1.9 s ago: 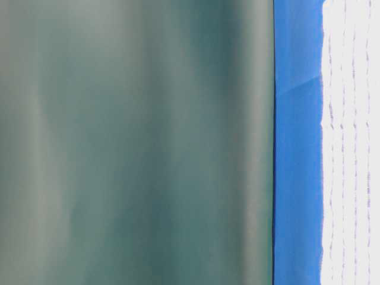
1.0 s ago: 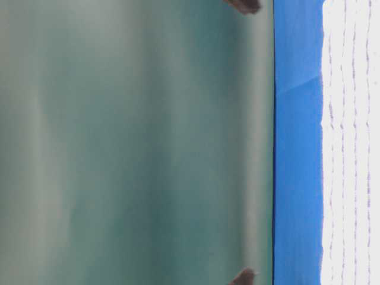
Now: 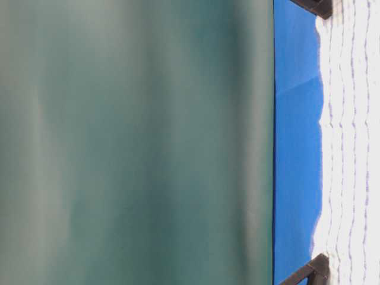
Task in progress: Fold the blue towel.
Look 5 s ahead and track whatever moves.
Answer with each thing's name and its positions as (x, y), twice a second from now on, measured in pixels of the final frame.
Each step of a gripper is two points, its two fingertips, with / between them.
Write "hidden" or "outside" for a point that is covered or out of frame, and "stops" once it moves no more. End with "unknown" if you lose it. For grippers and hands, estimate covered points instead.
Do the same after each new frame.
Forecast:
white towel with blue stripes: (351, 142) (349, 142) (339, 143) (339, 147) (364, 158) (375, 151) (378, 144) (378, 142) (378, 142) (377, 142) (368, 142)
left gripper: (328, 258)/(322, 255) (328, 266)/(324, 262) (304, 267)/(298, 263) (300, 281)/(294, 277) outside outside outside (310, 283)/(304, 280) (349, 284)/(344, 283) outside outside
right gripper: (330, 16)/(325, 18) (316, 17)/(312, 20) (293, 15)/(288, 18) outside outside outside outside outside outside outside outside

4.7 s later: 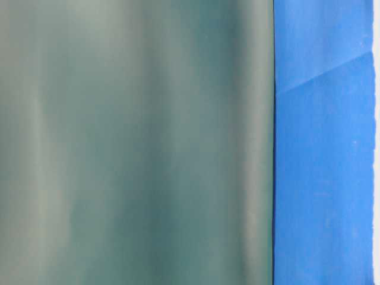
white towel with blue stripes: (377, 142) (362, 142) (347, 142) (333, 141) (328, 115) (329, 69) (322, 41) (342, 71) (349, 110) (346, 123) (344, 133)
left gripper: outside outside outside (297, 246)/(289, 239) (301, 174)/(292, 167) (308, 38)/(298, 33) (294, 6)/(285, 5) (343, 36)/(334, 30) (365, 90)/(355, 84) (374, 110)/(363, 103) (379, 147)/(375, 142)
right gripper: outside outside outside (253, 50)/(248, 54) (242, 62)/(237, 65) (221, 84)/(217, 87) (227, 78)/(223, 81) (233, 106)/(230, 108) (248, 133)/(244, 136) (256, 145)/(251, 148) (261, 152)/(257, 155)

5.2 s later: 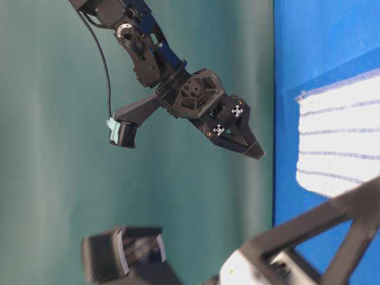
white towel with blue stripes: (343, 140) (343, 140) (343, 140) (343, 140) (343, 140) (343, 140) (342, 141) (339, 143) (338, 143) stops
left gripper: (379, 182)/(379, 178) (278, 249)/(273, 238) (257, 248)/(248, 238) (241, 240)/(231, 232) (252, 206)/(246, 202) (288, 190)/(282, 185) (309, 179)/(304, 174) (307, 178)/(303, 174) (306, 182)/(302, 177) (309, 189)/(303, 185) (312, 197)/(305, 192)
right gripper: (264, 154)/(259, 159) (245, 117)/(241, 121) (252, 80)/(241, 84) (257, 54)/(242, 59) (258, 76)/(252, 80) (291, 92)/(287, 96) (310, 103)/(306, 106) (306, 104)/(302, 107) (306, 103)/(301, 106) (313, 96)/(308, 100) (321, 90)/(315, 95)

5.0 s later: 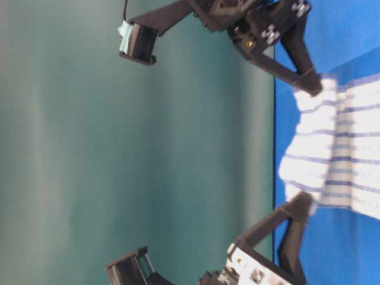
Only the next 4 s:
white towel with blue stripes: (336, 145) (349, 145) (362, 144) (368, 146) stops
left gripper: (312, 197)/(305, 192) (341, 208)/(335, 203) (369, 219)/(365, 213) (379, 246)/(374, 228) (307, 263)/(299, 252) outside outside outside outside
right gripper: (321, 90)/(315, 95) (345, 83)/(339, 88) (369, 76)/(362, 81) (379, 64)/(362, 78) (320, 43)/(295, 65) outside outside outside outside

